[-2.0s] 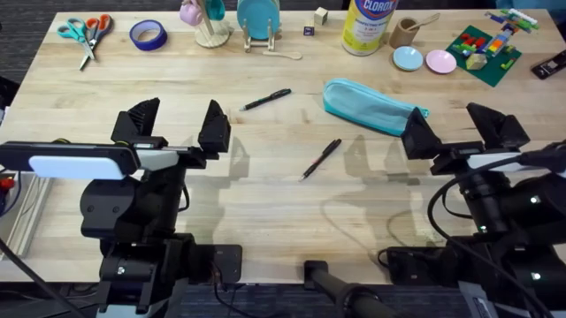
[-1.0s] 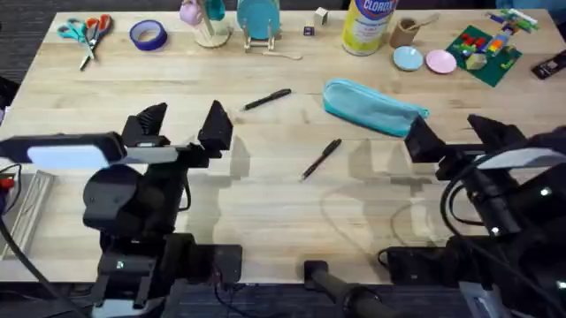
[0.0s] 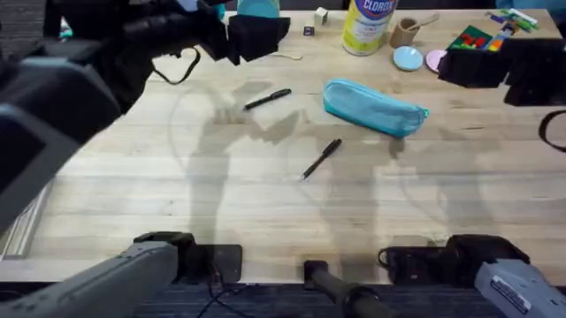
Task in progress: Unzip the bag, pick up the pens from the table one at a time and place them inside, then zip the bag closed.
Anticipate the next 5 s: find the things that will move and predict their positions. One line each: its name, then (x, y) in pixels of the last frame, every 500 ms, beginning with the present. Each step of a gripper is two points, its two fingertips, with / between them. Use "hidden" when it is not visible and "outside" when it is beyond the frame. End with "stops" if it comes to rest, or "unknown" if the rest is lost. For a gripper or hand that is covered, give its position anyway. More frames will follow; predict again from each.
robot's left gripper: outside/(286, 17) (293, 11)/(313, 51) (296, 13)/(315, 55) (311, 15)/(331, 52) (337, 50)/(345, 90) (331, 75)/(338, 107) (337, 61)/(343, 97) (342, 65)/(346, 100) (347, 76)/(350, 110) (345, 87)/(346, 94) (345, 91)/(345, 91)

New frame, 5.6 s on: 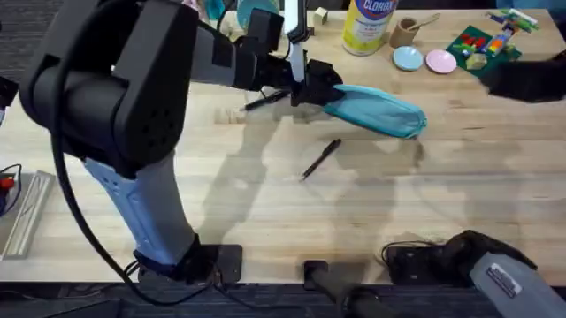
robot's right gripper: (487, 73)/(544, 69) (500, 65)/(535, 59) (489, 94)/(520, 81) (489, 110)/(520, 85) (486, 113)/(517, 88) (486, 114)/(516, 89) (472, 126)/(499, 100) (437, 141)/(459, 115) (411, 144)/(427, 118) (408, 141)/(420, 122) (415, 129)/(415, 129)

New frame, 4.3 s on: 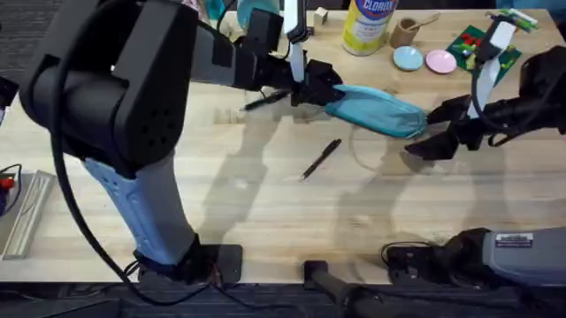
robot's right gripper: (407, 145)/(421, 123) (412, 134)/(418, 125) (415, 129)/(415, 129) (430, 112)/(430, 112) (441, 101)/(441, 101) (417, 93)/(417, 93) (390, 77)/(390, 77) (348, 72)/(348, 72) (337, 73)/(337, 73) (346, 82)/(366, 42) (359, 94)/(382, 53)

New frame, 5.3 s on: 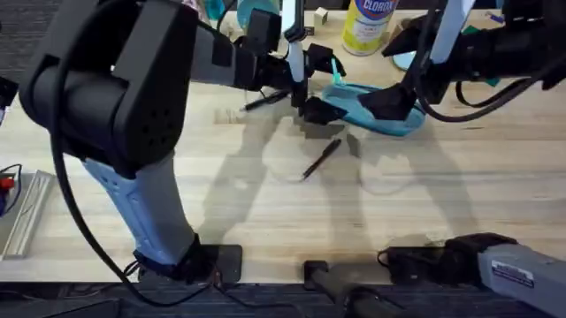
robot's left gripper: (346, 76)/(348, 109) (346, 75)/(348, 109) (345, 57)/(357, 86) (322, 58)/(347, 83) (308, 68)/(337, 93) (308, 68)/(337, 93) (308, 68)/(337, 93) (308, 68)/(337, 93) (304, 79)/(333, 102) stops
robot's right gripper: (360, 94)/(382, 54) (360, 94)/(383, 53) (361, 92)/(385, 52) (361, 92)/(385, 52) (362, 90)/(386, 50) (387, 57)/(387, 56) (397, 73)/(397, 73) (414, 73)/(414, 73) (414, 60)/(414, 60) (424, 54)/(424, 54) (407, 72)/(407, 72)

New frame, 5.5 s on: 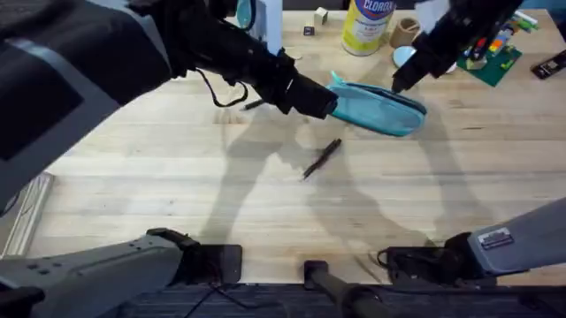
robot's left gripper: (304, 79)/(333, 102) (304, 79)/(333, 102) (304, 79)/(333, 102) (304, 79)/(333, 102) (304, 79)/(333, 102) (304, 79)/(333, 102) (304, 79)/(333, 102) (295, 77)/(326, 100) (259, 59)/(294, 82) (235, 47)/(272, 67) (243, 74)/(275, 91)
robot's right gripper: (395, 88)/(395, 88) (386, 95)/(386, 95) (382, 109)/(382, 109) (372, 118)/(391, 100) (370, 119)/(392, 99) (371, 121)/(392, 101) (378, 116)/(403, 96) (401, 103)/(432, 77) (405, 104)/(438, 76) stops

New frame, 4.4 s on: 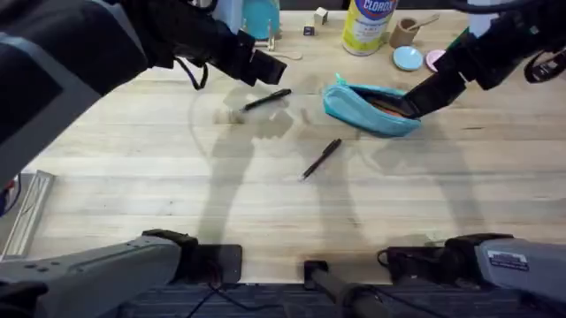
black pen: (266, 100) (266, 100) (266, 100) (266, 100) (266, 99) (267, 95) (278, 78) (289, 61) (317, 45) (361, 37) (393, 40)
robot's left gripper: (236, 46)/(273, 67) (243, 70)/(275, 87) (246, 92)/(275, 106) (246, 94)/(275, 108) (248, 95)/(266, 105) (260, 102)/(260, 102) (259, 101)/(259, 101) (270, 74)/(270, 74) (308, 43)/(308, 43) (353, 42)/(353, 42) (376, 44)/(376, 44)
robot's right gripper: (405, 105)/(438, 77) (405, 105)/(438, 77) (405, 105)/(438, 77) (405, 105)/(438, 77) (405, 105)/(438, 77) (405, 105)/(438, 77) (413, 106)/(449, 78) (440, 90)/(489, 54) (444, 91)/(494, 54) stops

